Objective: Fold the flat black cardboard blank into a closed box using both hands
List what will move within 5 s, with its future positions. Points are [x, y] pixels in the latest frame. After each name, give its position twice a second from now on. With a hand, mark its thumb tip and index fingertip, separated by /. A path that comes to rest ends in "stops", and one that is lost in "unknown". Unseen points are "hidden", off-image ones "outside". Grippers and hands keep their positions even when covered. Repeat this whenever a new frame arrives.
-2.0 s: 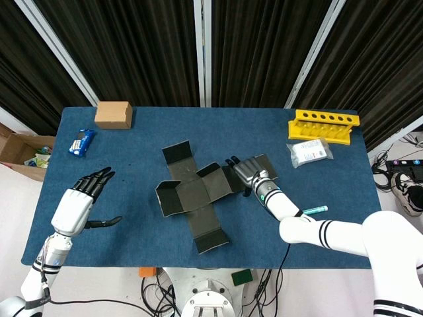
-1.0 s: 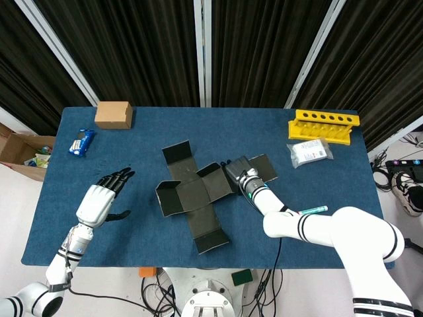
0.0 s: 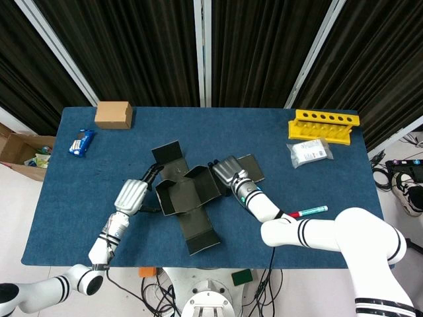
black cardboard box: [198, 191] [199, 191] [198, 190] [194, 190] [191, 188] [189, 187] [186, 183] [172, 177] [156, 160] [156, 168] [162, 175]
left hand: [161, 210]/[163, 166] [172, 211]/[174, 170] [175, 214]/[179, 172] [176, 218]/[183, 176] [178, 219]/[181, 180] [180, 218]/[177, 183] [174, 213]/[169, 180] [159, 200]/[147, 172] [138, 188]/[132, 165] [149, 197]/[142, 171] [158, 206]/[150, 175]
right hand: [226, 195]/[209, 164] [218, 193]/[201, 168] [210, 195]/[191, 172] [202, 198]/[183, 173] [195, 200]/[177, 177] [190, 199]/[165, 178] [199, 199]/[175, 172] [238, 188]/[219, 143] [237, 191]/[237, 144] [195, 180]/[187, 135] [190, 193]/[173, 161]

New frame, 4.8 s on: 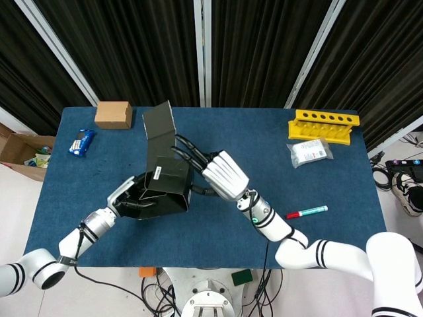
black cardboard box: [160, 173] [165, 177] [169, 179] [171, 181] [171, 183] [172, 184] [173, 186] stops
left hand: [156, 203]/[147, 173] [162, 210]/[154, 177] [167, 214]/[160, 180] [169, 216]/[163, 182] [169, 217]/[163, 184] [168, 216]/[164, 184] [169, 216]/[164, 184] [169, 217]/[165, 182] [171, 214]/[164, 186] stops
right hand: [190, 188]/[172, 148] [189, 202]/[174, 180] [188, 213]/[176, 197] [187, 217]/[175, 200] [185, 216]/[172, 200] [184, 216]/[170, 202] [186, 218]/[172, 204] [187, 219]/[173, 206] [190, 219]/[178, 204] [190, 221]/[180, 208] [190, 222]/[182, 210]

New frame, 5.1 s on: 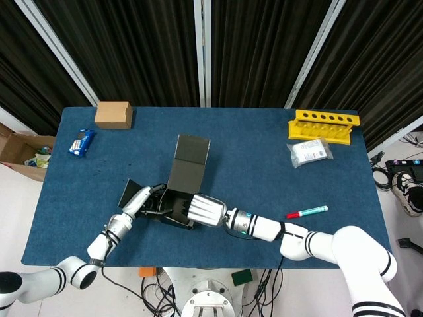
black cardboard box: [174, 187] [170, 190] [171, 191] [171, 190] [171, 190] [169, 191] [165, 191] [166, 171] [182, 139] [189, 162] [184, 169]
left hand: [172, 211]/[166, 186] [172, 211]/[161, 188] [172, 209]/[163, 186] [167, 207]/[160, 178] [153, 204]/[153, 173] [146, 204]/[145, 172] [140, 203]/[138, 171] [137, 207]/[133, 181] [149, 223]/[147, 209] [158, 192]/[159, 180] [168, 199]/[173, 183]
right hand: [190, 222]/[182, 211] [194, 220]/[182, 207] [200, 217]/[184, 203] [215, 207]/[185, 186] [219, 227]/[209, 185] [207, 224]/[200, 182] [195, 222]/[189, 181] [186, 204]/[194, 169] [194, 177]/[211, 145] [200, 201]/[212, 167] [197, 209]/[204, 173]

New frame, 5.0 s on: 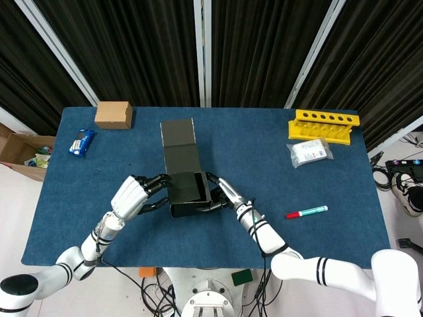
black cardboard box: [184, 169] [184, 172] [184, 176] [185, 178] [186, 178] [185, 181] [182, 181] [184, 172] [190, 160] [193, 165] [196, 166]
left hand: [168, 199]/[173, 183] [170, 202]/[176, 186] [174, 206]/[180, 191] [177, 211]/[184, 197] [178, 213]/[184, 201] [177, 213]/[184, 204] [173, 213]/[181, 200] [167, 213]/[176, 193] [159, 206]/[167, 179] [161, 213]/[161, 176] [165, 211]/[161, 169]
right hand: [197, 209]/[204, 173] [197, 211]/[203, 175] [199, 214]/[201, 179] [203, 218]/[201, 182] [204, 220]/[203, 183] [203, 222]/[201, 186] [200, 222]/[200, 185] [200, 214]/[202, 177] [203, 201]/[208, 166] [205, 213]/[208, 172] [226, 213]/[225, 169]

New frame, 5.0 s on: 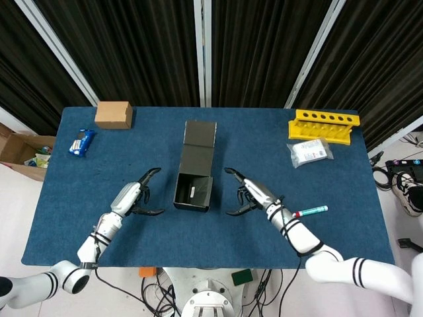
black cardboard box: [196, 166] [196, 165] [196, 165] [197, 164] [194, 169] [196, 193] [196, 204] [189, 205] [185, 206] [183, 206] [179, 208]
left hand: [165, 211]/[161, 169] [176, 209]/[178, 168] [184, 209]/[181, 169] [189, 206]/[183, 170] [183, 214]/[178, 176] [184, 221]/[183, 181] [180, 216]/[186, 179] [172, 214]/[180, 176] [168, 217]/[174, 176] [166, 216]/[171, 175] [159, 219]/[169, 176]
right hand: [226, 213]/[225, 169] [237, 203]/[236, 155] [239, 206]/[238, 159] [241, 208]/[241, 162] [234, 200]/[238, 159] [203, 187]/[206, 148] [190, 196]/[187, 158] [191, 206]/[184, 168] [187, 207]/[179, 169] [184, 209]/[176, 170] [184, 211]/[175, 173]

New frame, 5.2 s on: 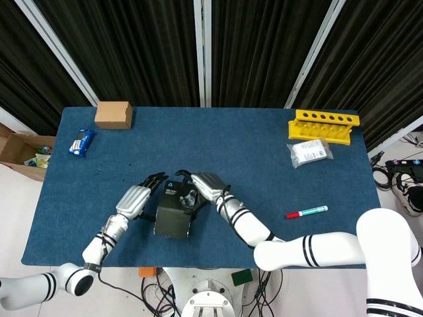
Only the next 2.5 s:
black cardboard box: [177, 209] [175, 208] [179, 203] [182, 195] [184, 194] [186, 196]
left hand: [157, 220]/[168, 176] [139, 217]/[145, 176] [135, 216]/[139, 174] [137, 216]/[141, 174] [132, 214]/[135, 172] [94, 204]/[89, 161]
right hand: [184, 213]/[175, 174] [179, 217]/[169, 178] [183, 216]/[169, 183] [192, 211]/[178, 184] [198, 204]/[184, 185] [243, 182]/[233, 158]

